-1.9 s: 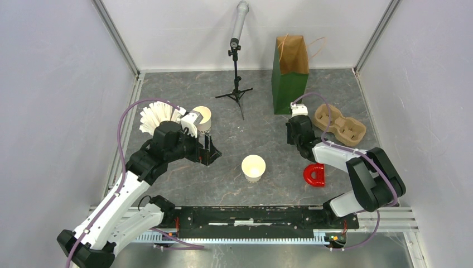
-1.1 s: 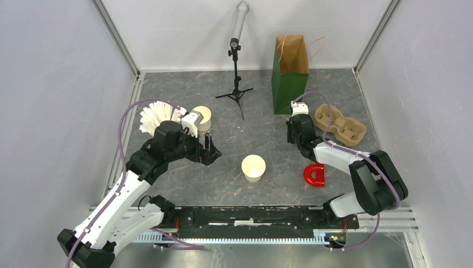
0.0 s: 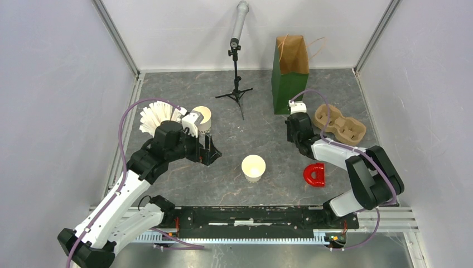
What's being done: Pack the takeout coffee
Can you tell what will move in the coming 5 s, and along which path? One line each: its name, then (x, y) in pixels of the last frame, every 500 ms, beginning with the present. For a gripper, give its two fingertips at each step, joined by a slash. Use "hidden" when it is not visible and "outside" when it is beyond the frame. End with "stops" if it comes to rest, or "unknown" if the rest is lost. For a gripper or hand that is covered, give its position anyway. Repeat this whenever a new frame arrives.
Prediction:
robot's left gripper: (204, 147)/(221, 153) (204, 147)/(221, 153) (201, 146)/(219, 150) (201, 144)/(218, 149) (195, 141)/(212, 146) (192, 141)/(210, 145) stops

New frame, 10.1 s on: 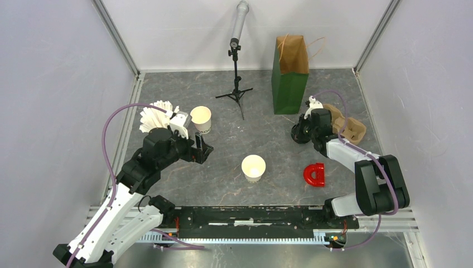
robot's right gripper: (293, 131)/(293, 131) (292, 131)/(293, 131) (292, 131)/(294, 131) (289, 131)/(292, 130) (289, 132)/(291, 132) (289, 132)/(289, 132) (286, 132)/(286, 132) stops

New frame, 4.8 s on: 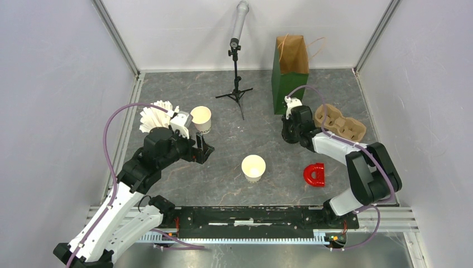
black cup lid: hidden hidden hidden hidden hidden hidden (286, 137) (267, 144) stops
robot's left gripper: (196, 142)/(213, 147) (196, 142)/(213, 147) (196, 142)/(213, 147) (196, 142)/(213, 147) (196, 142)/(213, 147) (202, 144)/(217, 150) (213, 142)/(227, 147) (234, 132)/(248, 137) (226, 132)/(241, 138) (220, 137)/(234, 144) (220, 138)/(233, 144)
robot's right gripper: (283, 131)/(285, 131) (283, 132)/(285, 131) (282, 132)/(284, 131) (282, 132)/(284, 132) (283, 131)/(283, 131) (286, 134)/(286, 134) (290, 128)/(290, 128) (293, 129)/(294, 129) (298, 134)/(304, 134) (302, 139)/(309, 140) (305, 140)/(305, 140)

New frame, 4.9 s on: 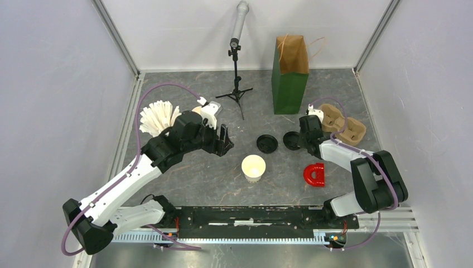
black cup lid: (293, 141) (290, 133) (273, 133) (270, 137) (268, 140) (259, 137) (249, 126) (254, 135) (259, 141) stops
robot's left gripper: (220, 138)/(233, 144) (231, 132)/(239, 142) (263, 148)/(263, 168) (273, 149)/(271, 165) (274, 149)/(274, 152) (269, 149)/(269, 149) (253, 128)/(253, 128) (257, 134)/(257, 134) (263, 137)/(263, 137) (263, 137)/(263, 137) (246, 132)/(255, 134)
robot's right gripper: (304, 140)/(304, 140) (302, 131)/(302, 131) (284, 130)/(284, 130) (281, 133)/(281, 133) (280, 136)/(280, 136) (277, 133)/(283, 131) (275, 140)/(289, 119) (264, 153)/(279, 127) (252, 157)/(267, 132) (254, 152)/(268, 132) (256, 154)/(268, 135)

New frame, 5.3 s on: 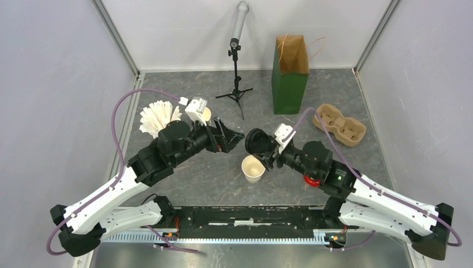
black cup lid: (257, 141) (257, 156) (254, 160) stops
robot's left gripper: (227, 132)/(243, 134) (227, 156)/(241, 158) (230, 158)/(242, 158) (230, 158)/(241, 157) (231, 159)/(242, 158) (232, 159)/(242, 159) (233, 161)/(244, 160) (235, 163)/(245, 162) (238, 164)/(247, 163) stops
robot's right gripper: (254, 153)/(266, 137) (259, 166)/(271, 153) (252, 170)/(264, 156) (250, 172)/(262, 158) (250, 172)/(263, 157) (248, 172)/(260, 158) (249, 175)/(259, 154) (256, 183)/(258, 161) (253, 180)/(254, 164) (252, 181)/(253, 169) (252, 177)/(253, 170)

